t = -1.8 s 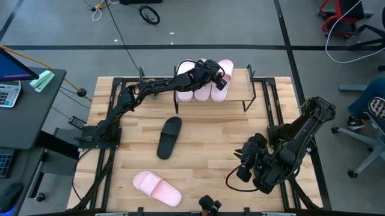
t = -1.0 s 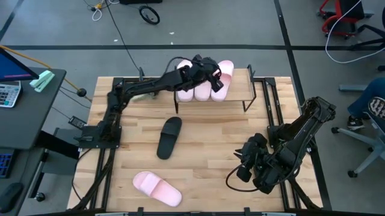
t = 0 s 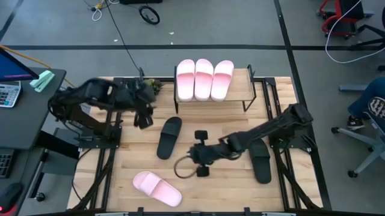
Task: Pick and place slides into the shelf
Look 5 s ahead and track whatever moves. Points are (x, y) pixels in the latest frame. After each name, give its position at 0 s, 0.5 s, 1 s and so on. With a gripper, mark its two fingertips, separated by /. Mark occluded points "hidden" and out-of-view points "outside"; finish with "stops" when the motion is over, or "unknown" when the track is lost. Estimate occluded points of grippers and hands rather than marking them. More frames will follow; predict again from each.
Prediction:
pink slide: (157, 188) (157, 188) (157, 188) (157, 188) (157, 188) (157, 187) (160, 178) (174, 152) (199, 120) (224, 88) (245, 88)
robot's left gripper: (155, 101)/(157, 108) (159, 119)/(160, 125) (162, 108)/(164, 114) (156, 102)/(158, 107) (156, 102)/(158, 108) (156, 102)/(158, 107) (155, 102)/(157, 107) (153, 103)/(155, 108) stops
robot's right gripper: (187, 156)/(187, 153) (175, 166)/(174, 163) (161, 175)/(158, 170) (160, 184)/(156, 177) (157, 189)/(152, 181) (156, 183)/(152, 176) (154, 176)/(153, 176) (179, 138)/(179, 137) (219, 90)/(219, 90) (232, 72)/(232, 72) (254, 78)/(254, 78)

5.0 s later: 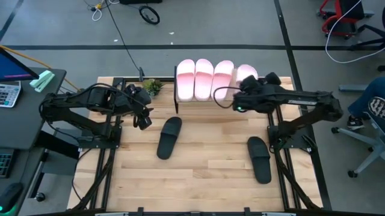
pink slide: (245, 88) (245, 90) (242, 86) (241, 80) (239, 79) stops
robot's right gripper: (254, 78)/(254, 78) (253, 80)/(254, 79) (249, 75)/(249, 74) (247, 69)/(247, 68) (243, 72)/(243, 72) (240, 76)/(241, 75) (241, 78)/(241, 77) (241, 78)/(241, 78) (241, 79)/(241, 79) stops

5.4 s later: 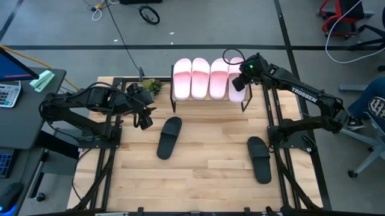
pink slide: (237, 80) (236, 80) (236, 80) (236, 81) (236, 81) (236, 81) (235, 81) (235, 83) (235, 84) stops
robot's right gripper: (239, 75)/(243, 72) (238, 76)/(241, 73) (236, 76)/(241, 72) (236, 75)/(241, 70) (240, 74)/(246, 69) (248, 68)/(248, 67) (236, 68)/(236, 68) (233, 73)/(233, 73) (231, 71)/(231, 71) (233, 65)/(233, 65) (245, 77)/(245, 77)

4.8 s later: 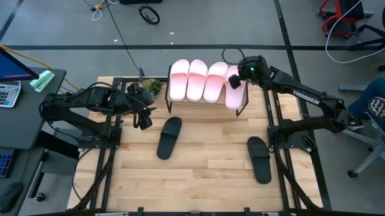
pink slide: (235, 87) (231, 85) (227, 82) (225, 82) (222, 82) (221, 83) (223, 84) (224, 86) stops
pink slide: (215, 82) (213, 81) (208, 79) (207, 78) (206, 78) (205, 78) (206, 79) stops
pink slide: (197, 80) (194, 79) (190, 78) (189, 78) (187, 78) (186, 79) (187, 79) stops
pink slide: (179, 80) (176, 79) (172, 79) (171, 79) (169, 79) (168, 79) (169, 79) stops
wooden shelf with black frame: (208, 88) (205, 87) (201, 86) (199, 86) (198, 86) (197, 86) (198, 87) stops
robot's left gripper: (154, 102)/(156, 108) (155, 102)/(157, 108) (155, 102)/(157, 108) (155, 102)/(158, 108) (155, 102)/(158, 108) (157, 101)/(159, 107) (157, 102)/(159, 107) (157, 101)/(159, 107) (157, 101)/(159, 107) (157, 101)/(159, 107) (155, 115)/(157, 121)
robot's right gripper: (237, 68)/(237, 68) (243, 76)/(243, 76) (235, 78)/(235, 78) (233, 80)/(233, 80) (232, 84)/(232, 84) (235, 83)/(235, 83) (246, 85)/(246, 85) (234, 78)/(234, 78) (232, 82)/(232, 82) (236, 77)/(236, 77) (224, 126)/(224, 126)

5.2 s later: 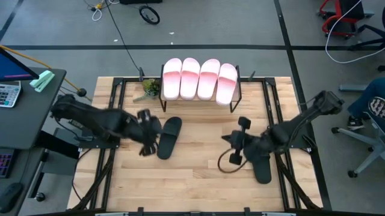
black slide: (169, 138) (169, 138) (169, 138) (169, 138) (169, 138) (169, 137) (169, 137) (169, 137) (169, 137) (170, 135) (172, 126)
robot's left gripper: (159, 131)/(159, 137) (169, 146)/(169, 152) (173, 130)/(172, 136) (171, 126)/(171, 133) (171, 129)/(171, 136) (166, 142)/(166, 149) (163, 157)/(162, 165) (165, 158)/(164, 166) (164, 154)/(164, 160) (167, 153)/(167, 154) (181, 150)/(181, 151)
robot's right gripper: (222, 137)/(222, 136) (221, 129)/(221, 128) (221, 125)/(221, 124) (221, 125)/(221, 124) (221, 125)/(221, 124) (222, 125)/(222, 124) (223, 127)/(223, 126) (222, 127)/(222, 126) (221, 130)/(222, 129) (223, 134)/(223, 134) (223, 136)/(223, 135)

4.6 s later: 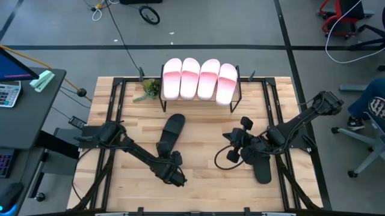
black slide: (171, 134) (173, 124) (175, 114) (177, 104) stops
robot's left gripper: (168, 154)/(168, 154) (182, 146)/(182, 146) (178, 127)/(178, 127) (181, 118)/(181, 118) (180, 114)/(181, 116) (179, 121)/(183, 127) (193, 143)/(195, 150) (191, 150)/(192, 155) (187, 145)/(187, 148) (187, 144)/(187, 145) (187, 143)/(187, 144)
robot's right gripper: (223, 135)/(223, 135) (223, 136)/(223, 135) (224, 136)/(224, 135) (224, 136)/(224, 136) (224, 136)/(224, 136) (224, 136)/(224, 136) (225, 144)/(225, 143) (223, 189)/(222, 188) (221, 188)/(220, 186) (251, 198)/(251, 193) (264, 188)/(264, 183)

